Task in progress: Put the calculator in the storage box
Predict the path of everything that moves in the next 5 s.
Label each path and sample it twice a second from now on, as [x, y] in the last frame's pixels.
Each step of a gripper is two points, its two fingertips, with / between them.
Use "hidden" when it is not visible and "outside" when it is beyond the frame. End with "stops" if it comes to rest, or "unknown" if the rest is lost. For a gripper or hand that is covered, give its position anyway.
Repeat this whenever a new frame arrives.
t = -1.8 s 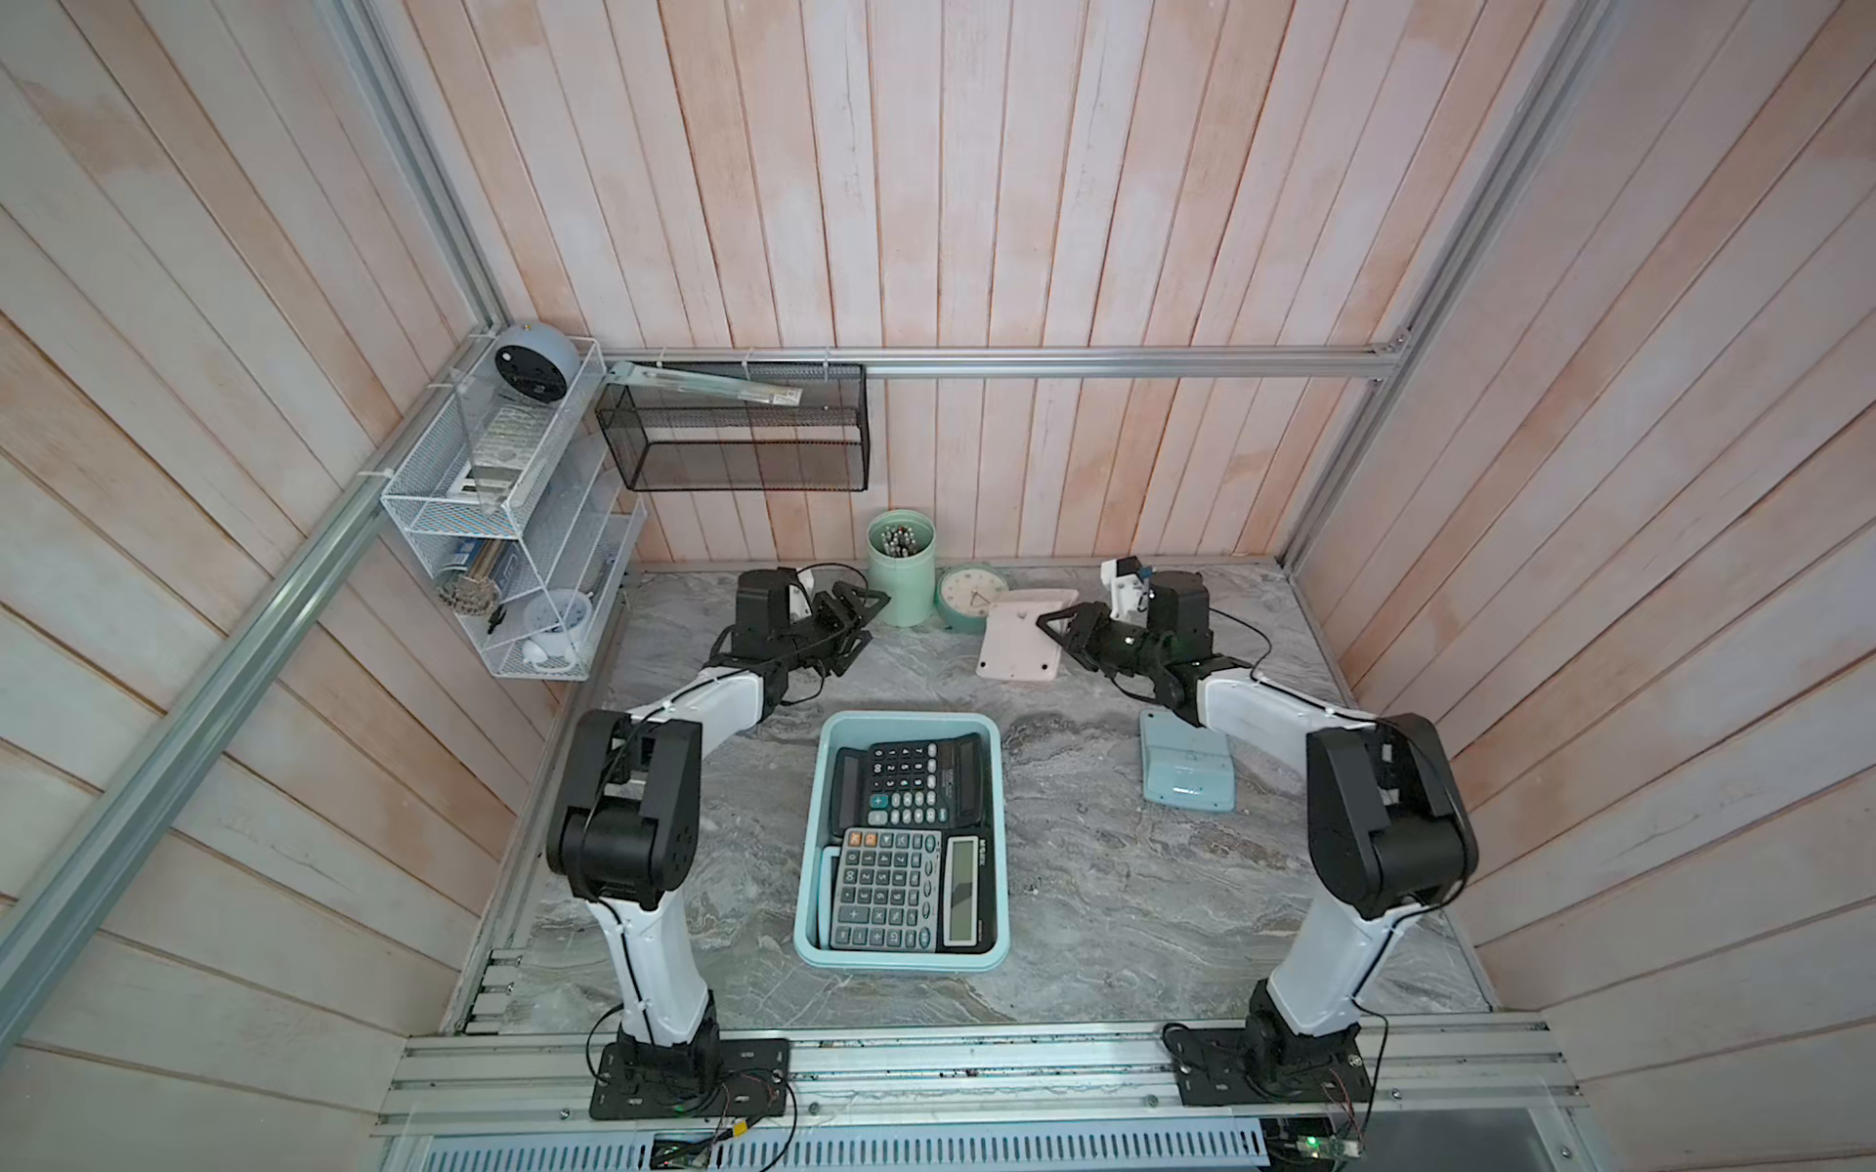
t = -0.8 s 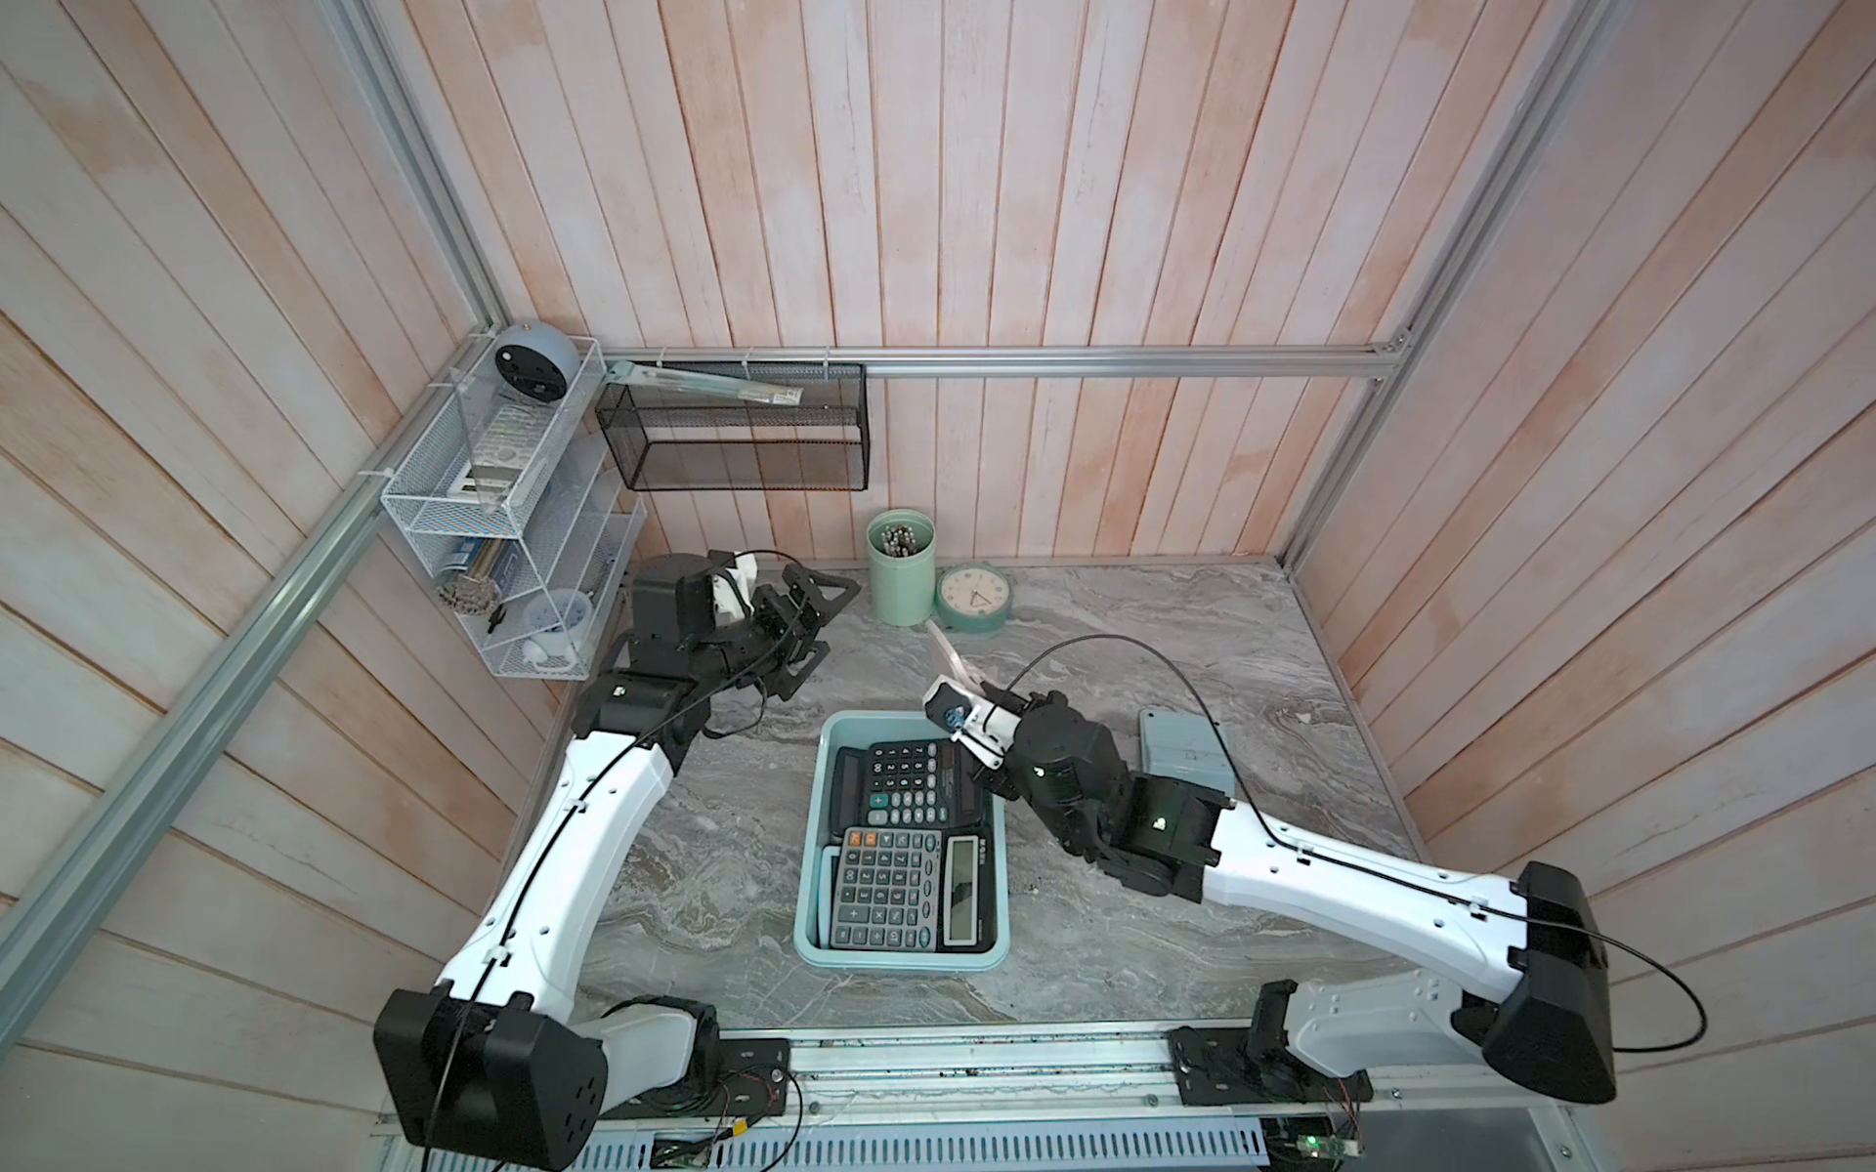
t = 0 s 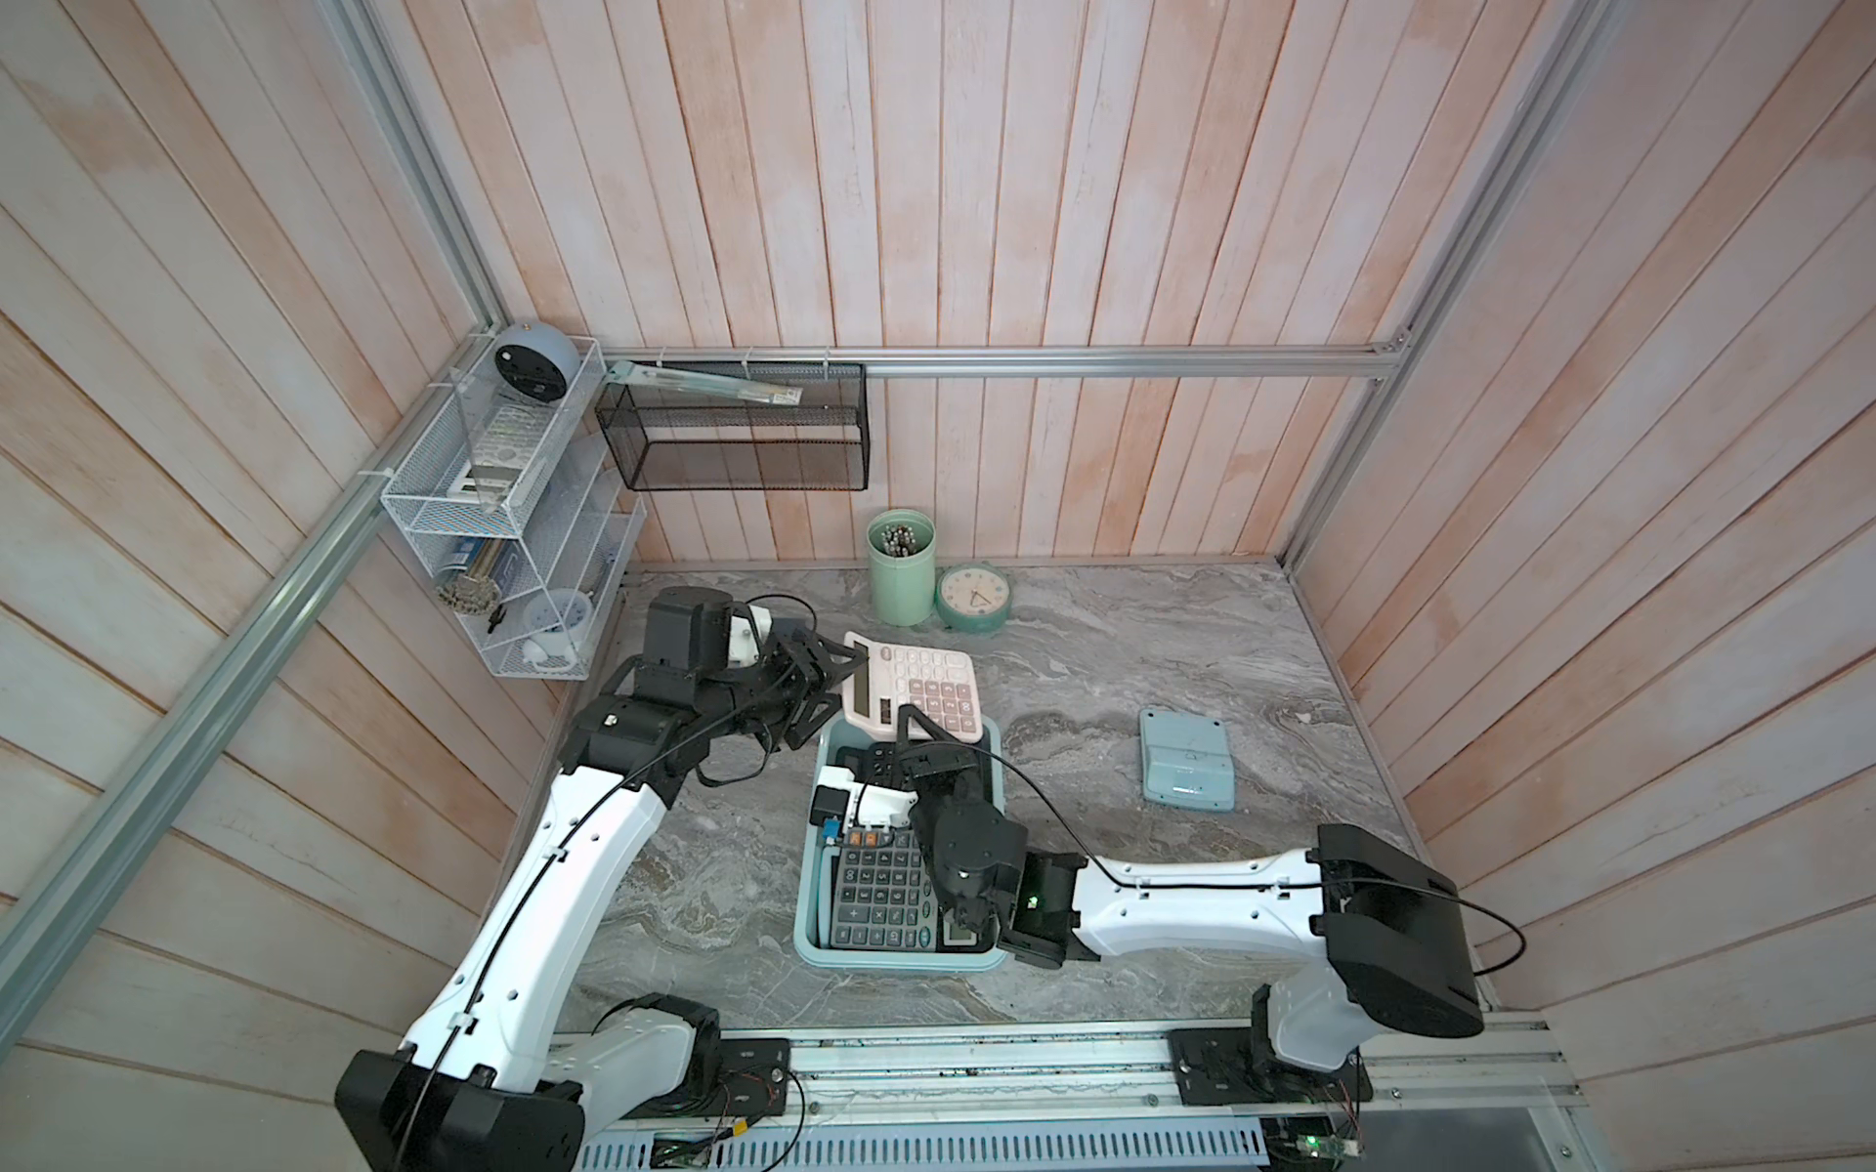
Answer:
pink calculator: [912, 689] [907, 691] [871, 694] [885, 753] [898, 767] stops
robot's left gripper: [843, 699]/[864, 660] [863, 691]/[865, 689] [818, 681]/[818, 681] [848, 742]/[848, 742] [866, 747]/[867, 746] [817, 734]/[876, 714] [894, 644]/[972, 634] [1038, 666]/[1109, 654] [1086, 713]/[1145, 692] [1101, 732]/[1150, 709] [1118, 736]/[1151, 715]
robot's right gripper: [900, 722]/[904, 706] [898, 728]/[900, 713] [986, 722]/[1034, 671] [1081, 710]/[1139, 700] [1105, 715]/[1156, 727] [1145, 715]/[1206, 746] [1235, 731]/[1290, 783] [1230, 734]/[1273, 786] [1209, 725]/[1240, 771] [1179, 719]/[1201, 759] [1153, 735]/[1161, 766]

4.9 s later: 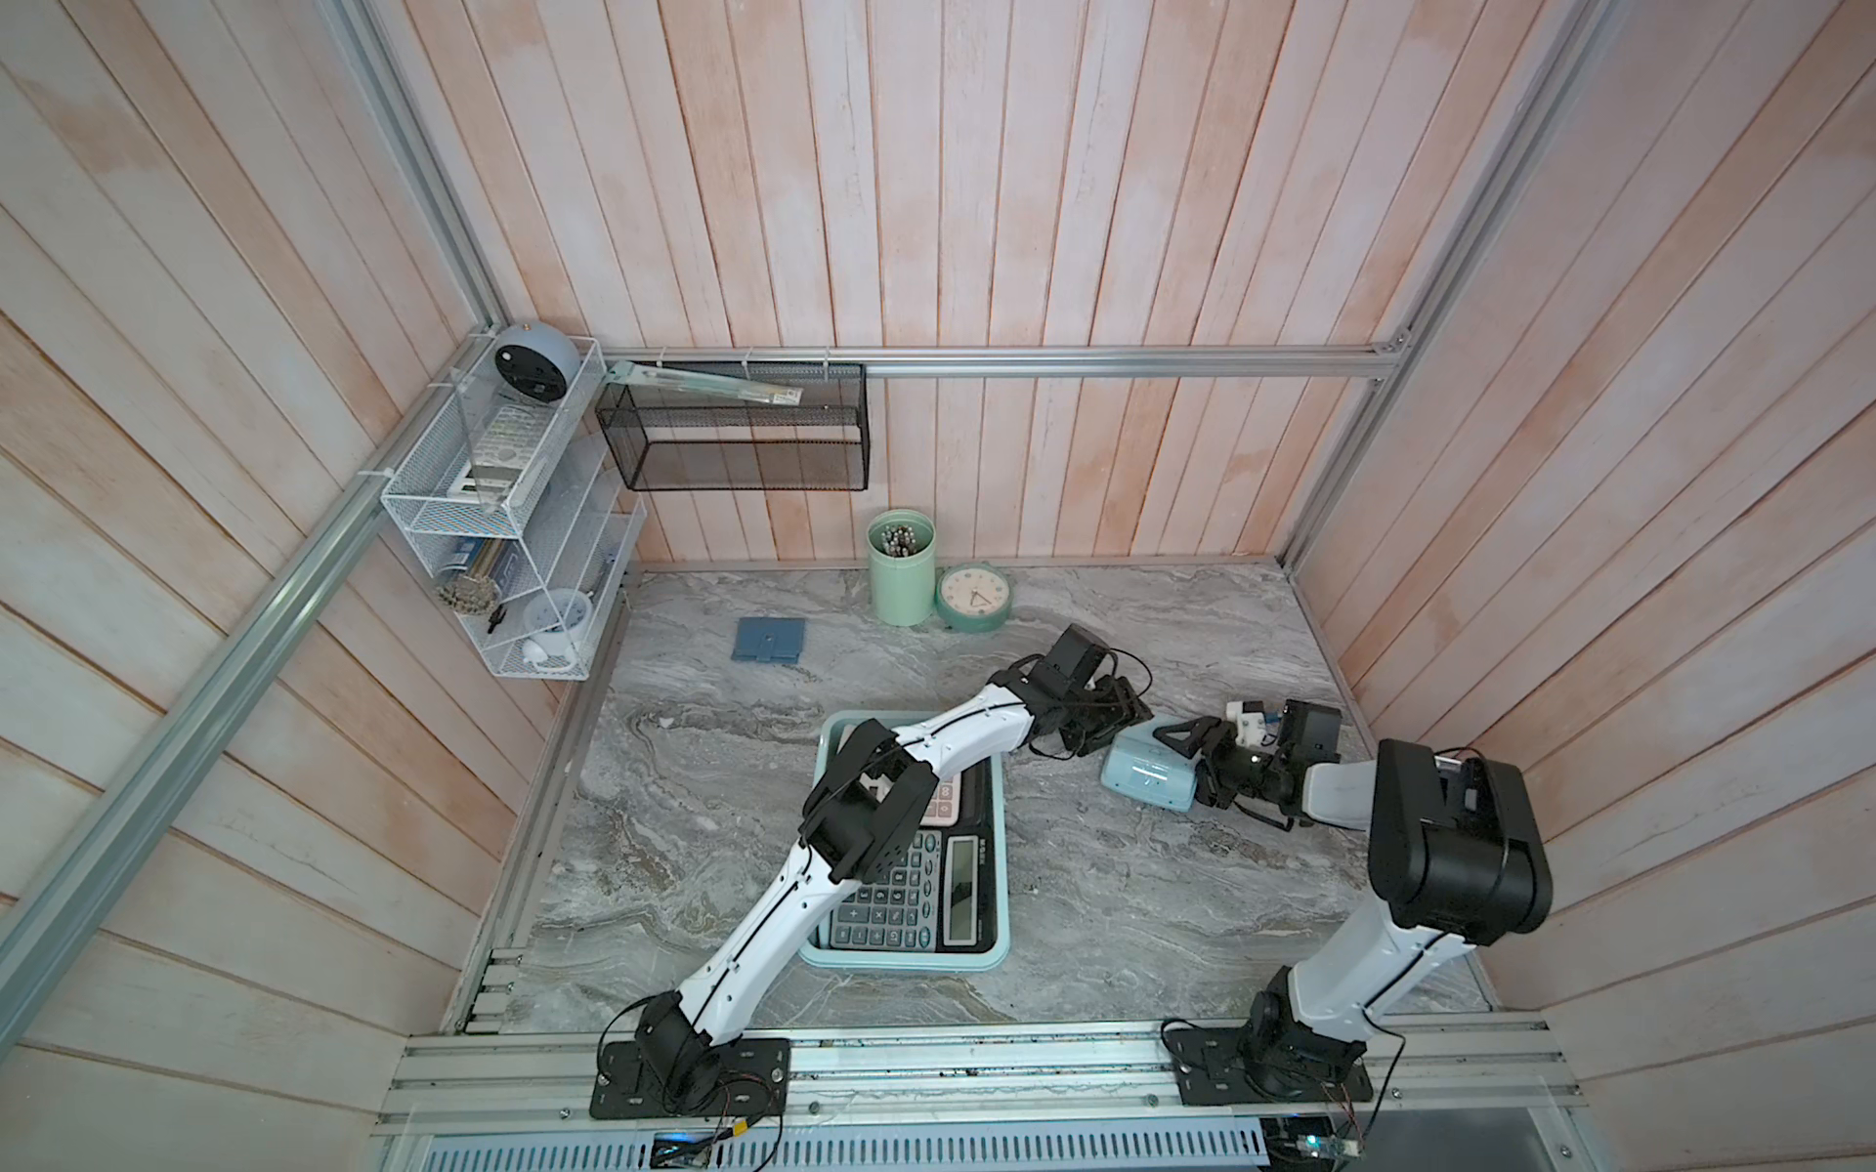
light blue calculator: [1152, 765] [1157, 738] [1146, 712] [1090, 692] [1051, 684] [1023, 686] [1000, 688] [1002, 676] [958, 619] [906, 723] [905, 835]
robot's left gripper: [1118, 735]/[1151, 714] [1106, 696]/[1137, 671] [1060, 655]/[1112, 637] [946, 661]/[1025, 687] [952, 710]/[1021, 778] [943, 690]/[997, 744] [964, 698]/[986, 722] [964, 698]/[964, 698] [909, 662]/[909, 662] [867, 753]/[867, 753] [858, 859]/[858, 859]
robot's right gripper: [1155, 733]/[1164, 764] [1164, 727]/[1167, 742] [1165, 690]/[1167, 705] [1110, 646]/[1111, 666] [1047, 642]/[1052, 665] [1024, 649]/[1030, 673] [1006, 660]/[1012, 683] [1007, 648]/[1017, 690] [1067, 620]/[1086, 689] [1093, 664]/[1140, 708] [1088, 698]/[1144, 729]

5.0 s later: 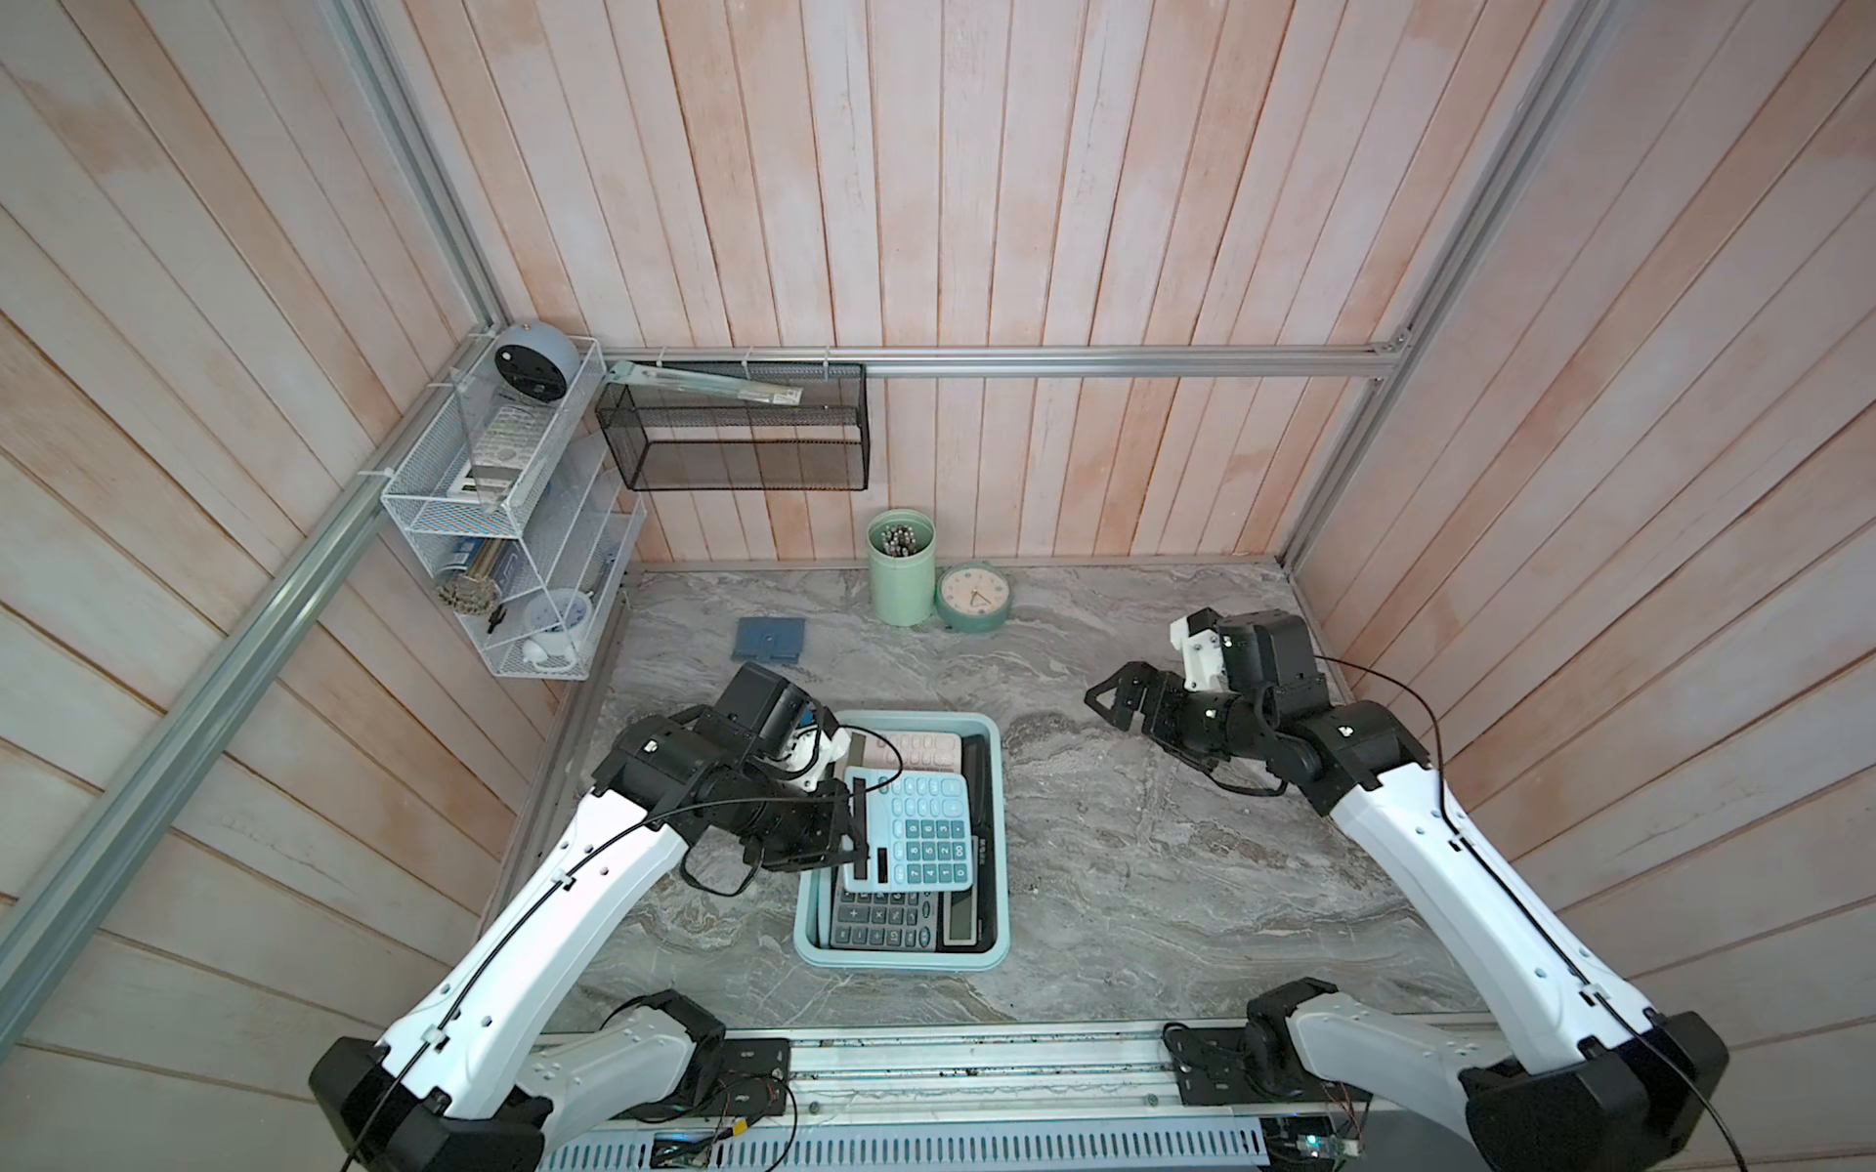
pink calculator: [897, 776] [897, 776] [893, 776] [891, 776] [910, 774] [979, 765] [1017, 756] [1017, 756] [1011, 754] [988, 744] [988, 744]
light blue calculator: [906, 832] [893, 869] [874, 893] [868, 894] [879, 889] [938, 873] [982, 861] stops
light blue storage box: [903, 841] [903, 841] [897, 843] [894, 844] [906, 841] [970, 835] [1014, 823] [1014, 823] [1011, 820] [1000, 809] [1000, 809]
robot's left gripper: [861, 854]/[861, 854] [834, 910]/[834, 910] [792, 897]/[862, 890] [754, 857]/[834, 831] [819, 858]/[875, 813] [891, 824]/[941, 780] [917, 775]/[962, 730] [824, 751]/[875, 705] [803, 738]/[853, 691] [742, 680]/[797, 638] [751, 592]/[781, 580]
robot's right gripper: [1088, 696]/[1144, 728] [1075, 714]/[1130, 742] [1053, 725]/[1109, 749] [1020, 740]/[1074, 758] [973, 777]/[1023, 791] [1036, 740]/[1083, 768] [1085, 699]/[1126, 734] [1080, 743]/[1126, 772] [1060, 750]/[1106, 778] [1064, 708]/[1113, 731] [1070, 703]/[1119, 718]

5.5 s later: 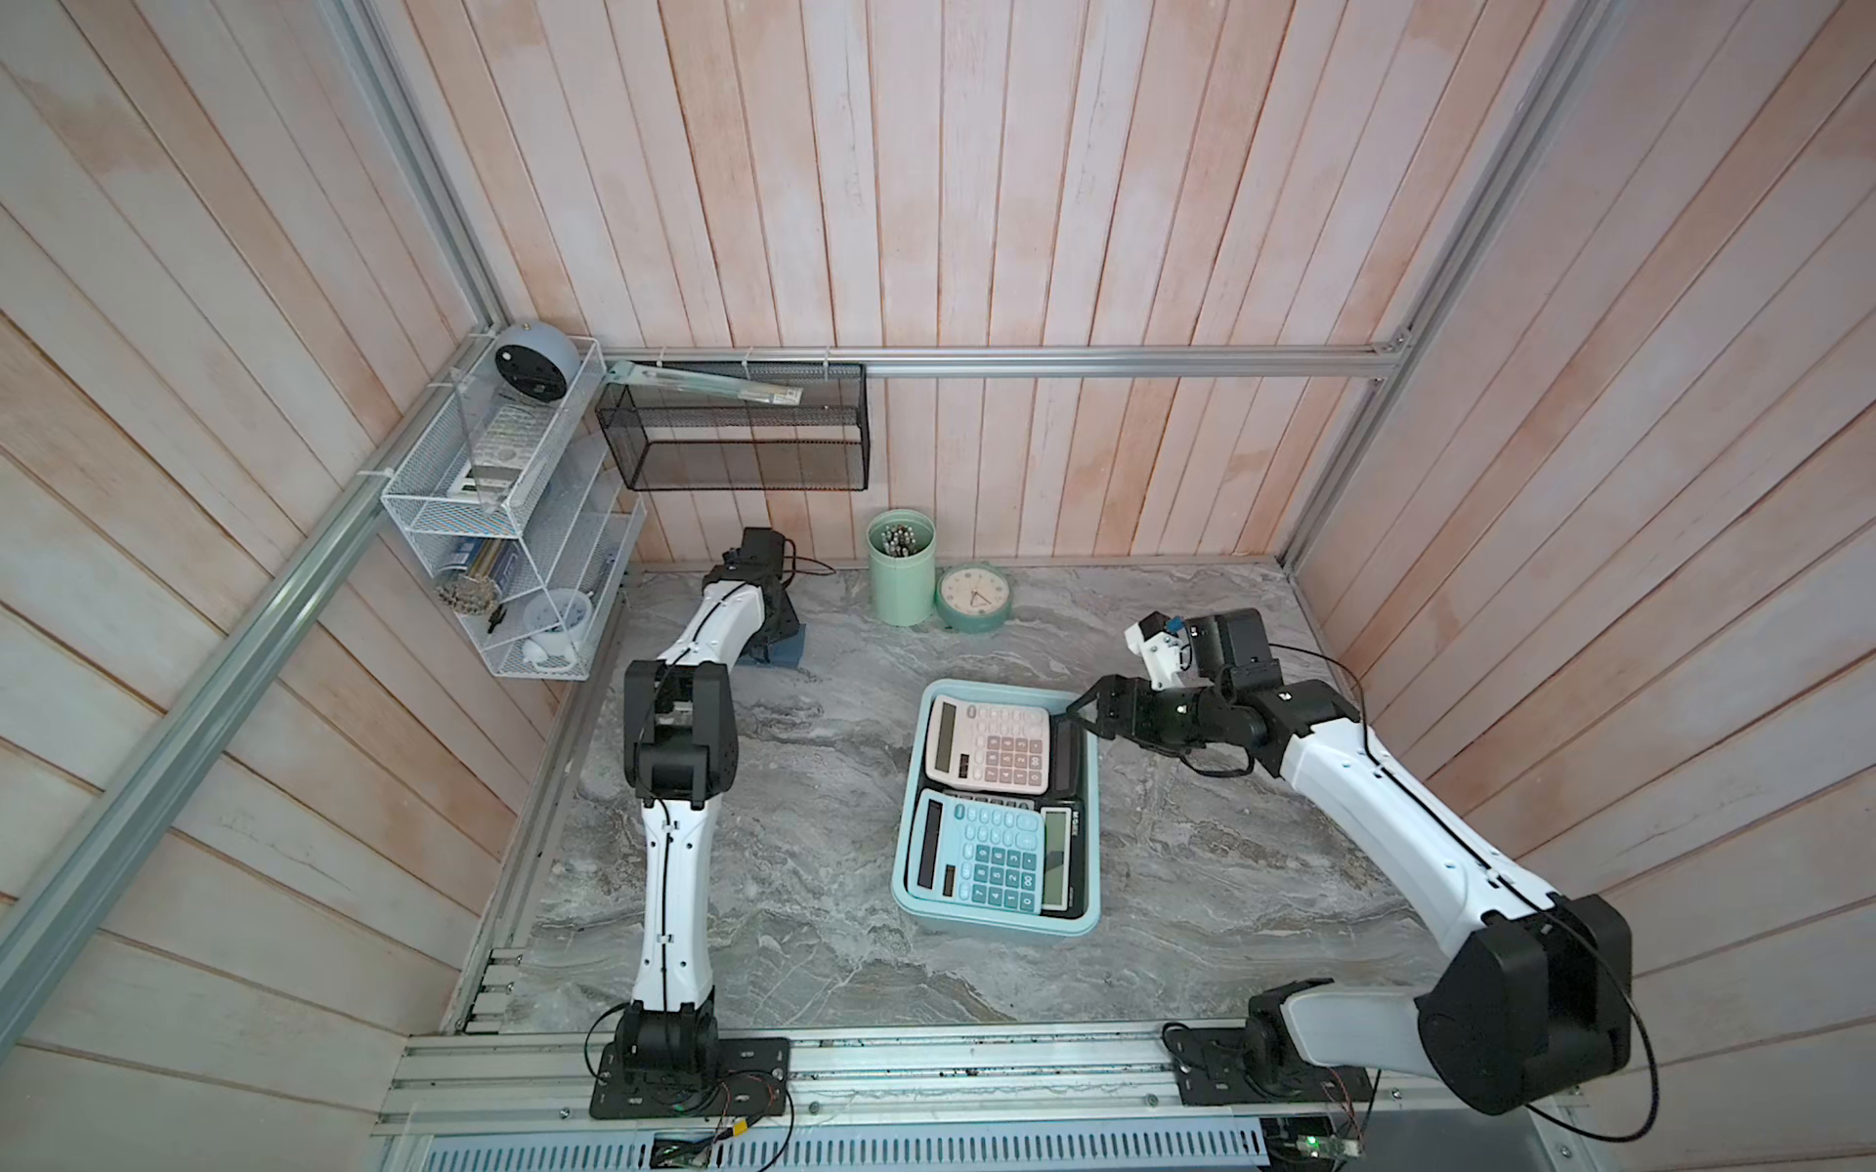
pink calculator: [988, 744] [988, 744] [988, 744] [988, 744] [988, 744] [988, 744] [988, 744] [1007, 744] [1032, 742] [1009, 743] [994, 744]
light blue storage box: [1000, 809] [1000, 809] [1000, 809] [1000, 809] [1000, 809] [1000, 809] [1000, 809] [1013, 809] [1038, 807] [1019, 808] [1005, 809]
small dark blue pad: [768, 642] [759, 691] [761, 694] [766, 749] [768, 776] stops
robot's left gripper: [748, 639]/[777, 628] [739, 678]/[768, 665] [715, 668]/[757, 648] [728, 753]/[767, 728] [719, 770]/[760, 732] [820, 737]/[868, 695] [874, 765]/[907, 703] [935, 767]/[969, 702] [993, 757]/[1026, 693] [923, 762]/[956, 697] [822, 724]/[873, 667]
robot's right gripper: [1068, 713]/[1113, 727] [1054, 703]/[1097, 714] [982, 690]/[1023, 692] [915, 692]/[956, 689] [891, 698]/[934, 695] [1063, 654]/[1108, 673] [1066, 740]/[1099, 767] [1062, 758]/[1097, 785] [1113, 762]/[1152, 794] [1052, 761]/[1092, 787] [1088, 723]/[1153, 748]

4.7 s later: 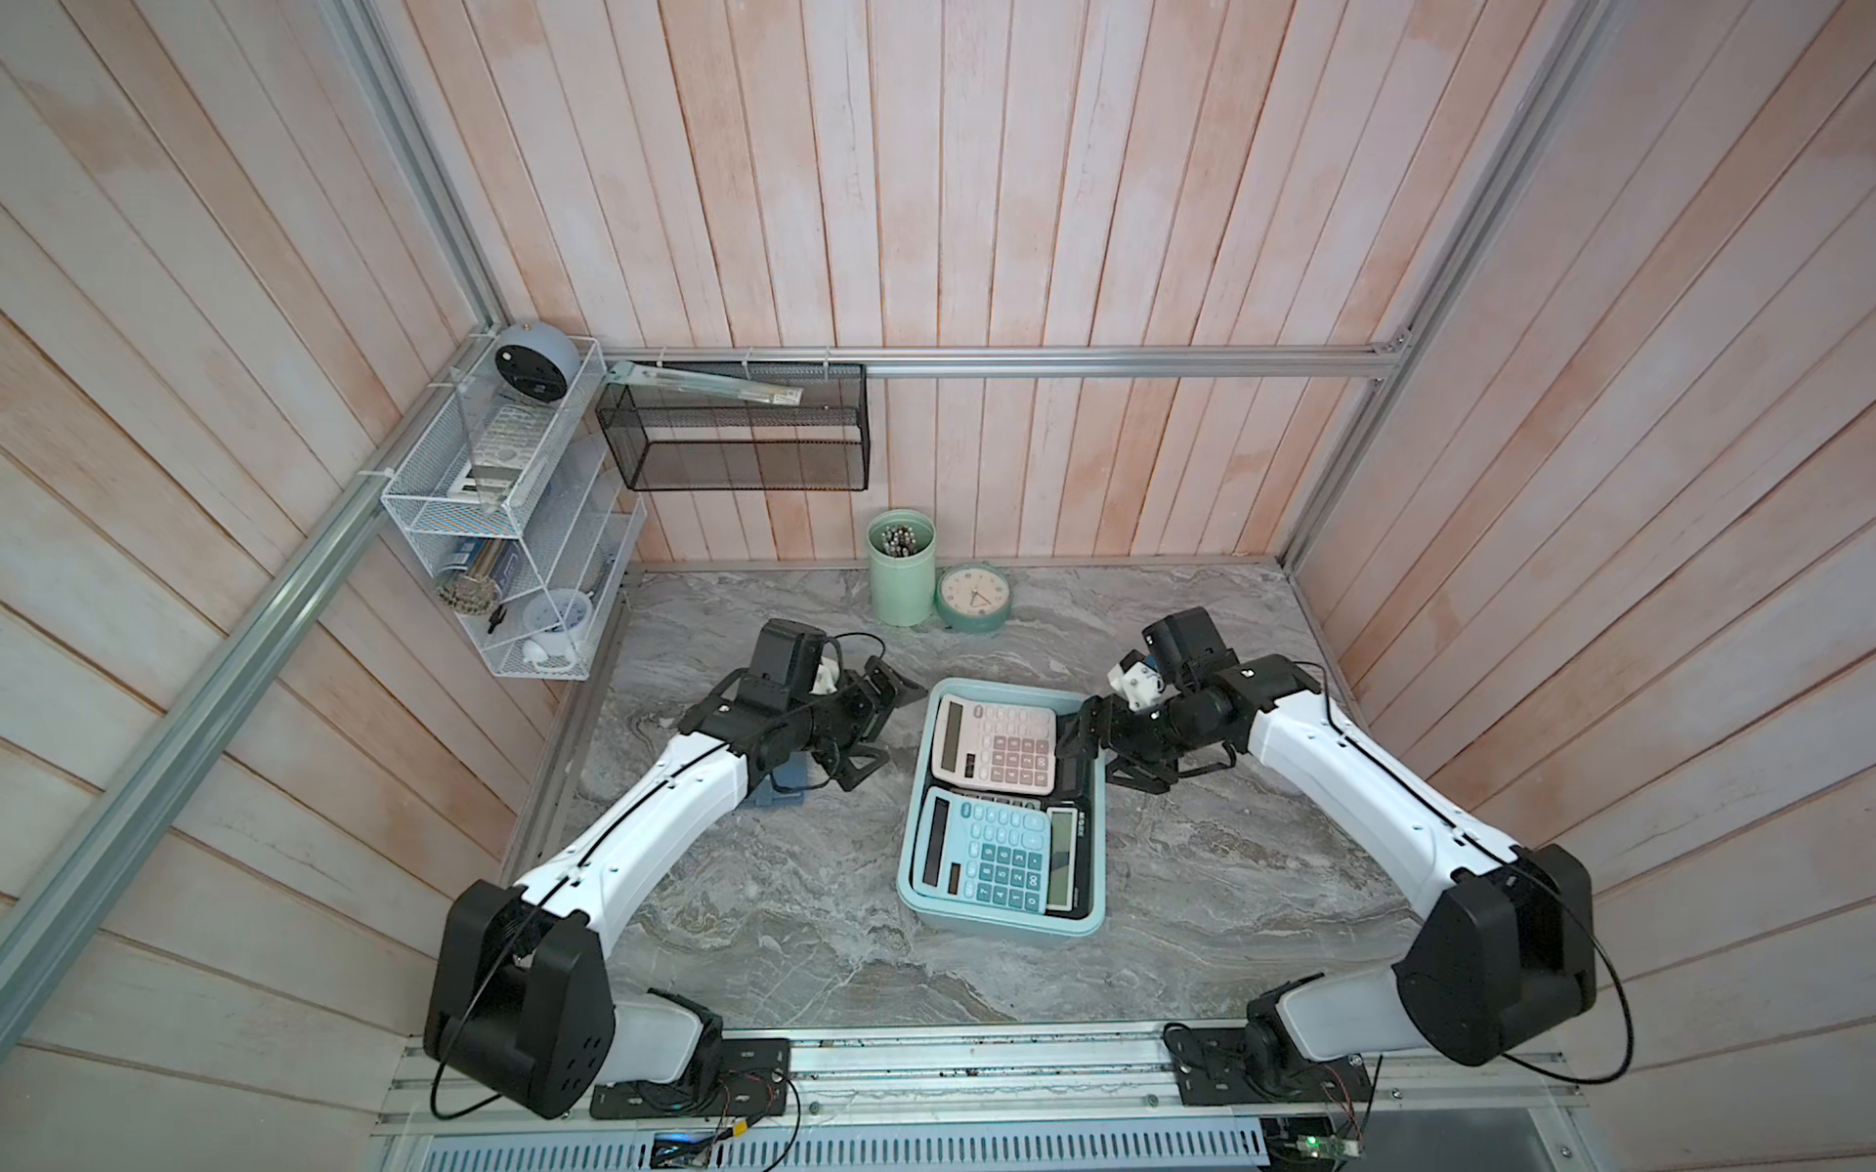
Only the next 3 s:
robot's left gripper: [888, 756]/[925, 692] [782, 726]/[840, 676] [752, 751]/[824, 731] [665, 743]/[738, 719] [655, 737]/[727, 716] [670, 723]/[741, 706] [675, 719]/[746, 704]
robot's right gripper: [1057, 751]/[1101, 776] [1121, 707]/[1189, 728] [1169, 732]/[1247, 735] [1250, 746]/[1319, 782] [1207, 731]/[1278, 751] [1191, 717]/[1261, 729] [1183, 707]/[1253, 714]

